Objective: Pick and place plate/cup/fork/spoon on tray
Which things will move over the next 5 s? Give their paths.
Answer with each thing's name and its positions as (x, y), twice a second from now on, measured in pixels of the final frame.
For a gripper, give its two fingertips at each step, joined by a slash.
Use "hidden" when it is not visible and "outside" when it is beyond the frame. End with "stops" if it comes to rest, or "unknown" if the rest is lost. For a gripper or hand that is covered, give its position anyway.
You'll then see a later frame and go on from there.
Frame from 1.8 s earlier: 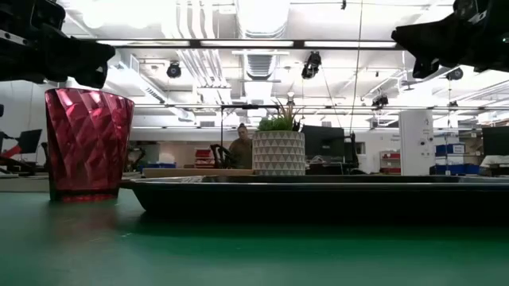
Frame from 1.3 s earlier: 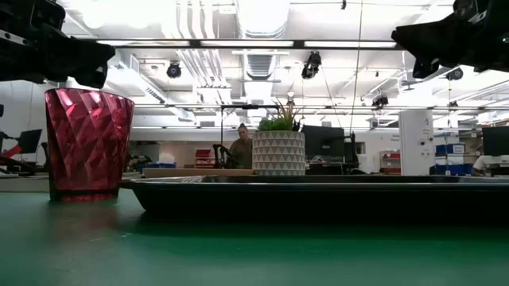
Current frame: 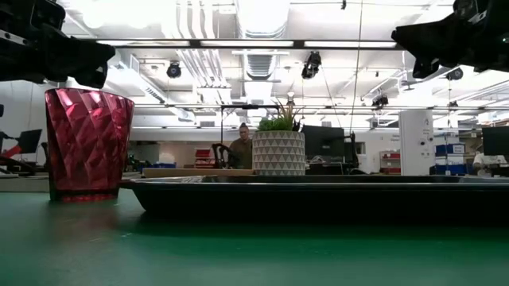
robot's left gripper: (113, 60)/(113, 60) (113, 60)/(113, 60) (113, 60)/(113, 60) (116, 37)/(115, 37) (135, 42)/(135, 41) (149, 1)/(148, 0) (181, 17)/(181, 16) (105, 87)/(105, 86) (97, 93)/(97, 93) (82, 106)/(86, 102) (82, 111)/(87, 106)
robot's right gripper: (395, 38)/(394, 40) (395, 38)/(394, 40) (395, 38)/(394, 39) (397, 31)/(395, 32) (402, 14)/(400, 16) (401, 14)/(400, 16) (401, 16)/(400, 17) stops

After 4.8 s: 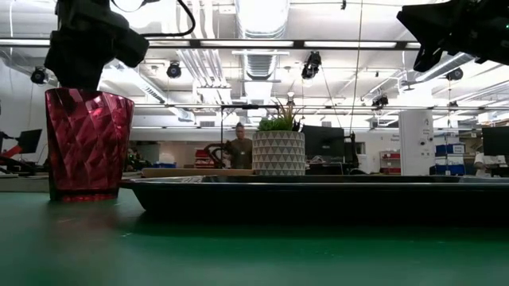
red faceted cup: (88, 144) (88, 144) (93, 143) (135, 127) (210, 116) (238, 119) (236, 132) (233, 144) (232, 149) stops
robot's left gripper: (81, 112)/(86, 106) (88, 121)/(94, 116) (90, 130)/(91, 129) (124, 92)/(124, 92) (204, 85)/(204, 85) (222, 122)/(222, 122) (215, 129)/(215, 129) (214, 129)/(217, 129) (214, 119)/(217, 118) (208, 81)/(210, 79) (172, 96)/(174, 95)

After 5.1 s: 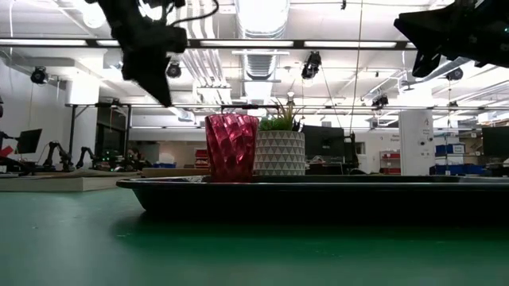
tan round plate: (201, 174) (201, 174) (201, 174) (201, 174) (200, 174) (192, 167) (197, 129) (236, 56) (272, 25) (303, 39) (336, 55)
robot's left gripper: (168, 105)/(169, 104) (161, 128)/(161, 128) (176, 141)/(172, 145) (181, 163)/(178, 167) (177, 174)/(174, 178) (178, 171)/(178, 171) (195, 118)/(195, 118) (234, 13)/(234, 13) outside outside outside
robot's right gripper: (397, 26)/(396, 28) (397, 27)/(396, 29) (397, 27)/(396, 29) (396, 29)/(395, 31) (396, 30)/(394, 32) (396, 30)/(394, 32) (396, 30)/(394, 32) (397, 27)/(395, 29) outside outside outside

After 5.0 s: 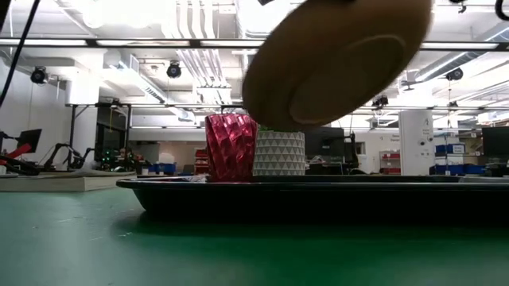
tan round plate: (338, 56) (367, 95) (360, 130) (353, 149) (356, 154) (360, 161) (366, 174) stops
robot's left gripper: outside (386, 67)/(386, 67) (391, 108)/(391, 108) (387, 131)/(387, 131) (391, 137)/(391, 137) (393, 140)/(397, 139) (381, 150)/(389, 149) (360, 184)/(365, 185) (351, 95)/(353, 94) (246, 20)/(242, 16) outside
robot's right gripper: outside outside outside outside outside outside outside outside outside outside (413, 4)/(410, 8)

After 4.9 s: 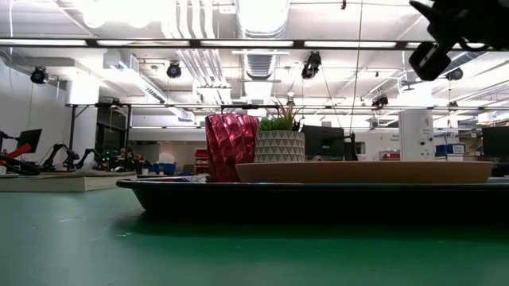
red-handled fork: hidden hidden hidden hidden hidden hidden hidden hidden hidden (498, 89) (483, 113)
robot's right gripper: (414, 7)/(411, 11) (436, 21)/(435, 26) outside outside outside outside outside outside outside outside (461, 104)/(464, 105)

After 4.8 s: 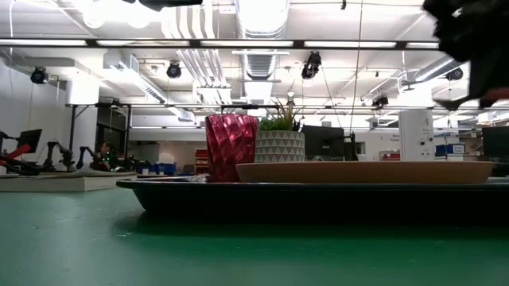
red-handled fork: (488, 96) (475, 138) (485, 163) hidden hidden hidden hidden hidden hidden hidden hidden
robot's left gripper: outside outside outside outside outside outside outside (184, 35)/(185, 30) (88, 96)/(90, 95) outside outside
robot's right gripper: (478, 83)/(481, 85) (460, 126)/(463, 127) (478, 156)/(480, 156) (476, 165)/(487, 165) (475, 141)/(489, 144) (492, 168)/(493, 168) (494, 163)/(494, 163) (409, 78)/(409, 78) (380, 4)/(380, 4) outside outside

